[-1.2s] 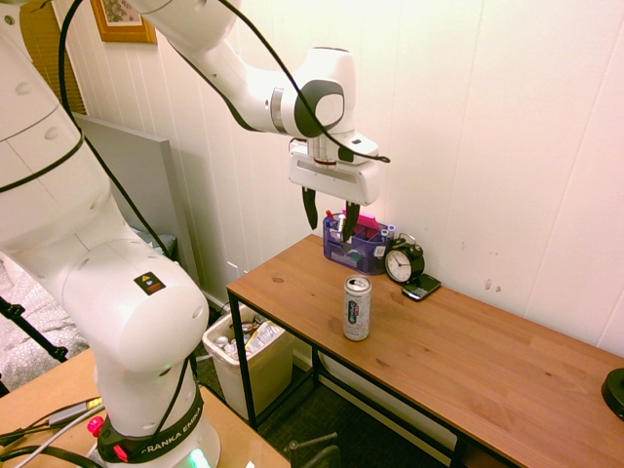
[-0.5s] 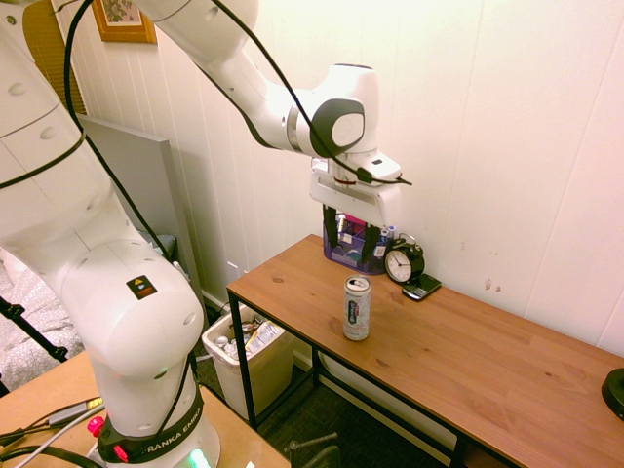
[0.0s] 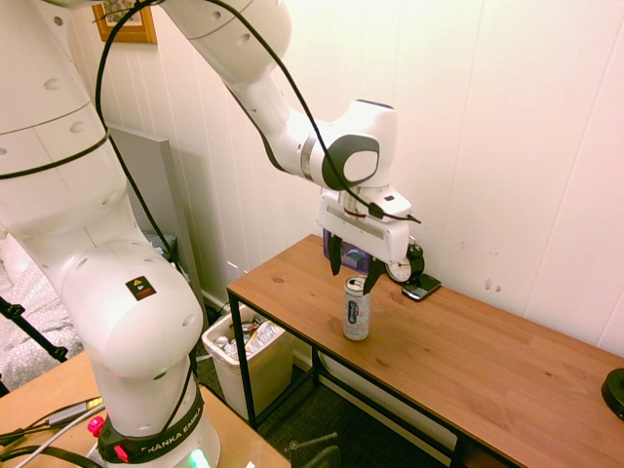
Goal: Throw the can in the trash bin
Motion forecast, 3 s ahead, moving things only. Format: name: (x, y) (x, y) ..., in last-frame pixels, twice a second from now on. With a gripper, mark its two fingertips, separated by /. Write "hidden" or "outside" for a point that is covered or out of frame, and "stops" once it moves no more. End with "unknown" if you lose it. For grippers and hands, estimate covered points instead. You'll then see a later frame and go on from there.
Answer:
silver drink can: (357, 308) (356, 301) (354, 293) (348, 283) (280, 230) (237, 218) (234, 227)
gripper: (367, 295)/(339, 276) (369, 301)/(341, 283) (370, 304)/(346, 288) (363, 284)/(346, 274) (282, 211)/(265, 208) (242, 208)/(228, 207) (240, 222)/(226, 219)

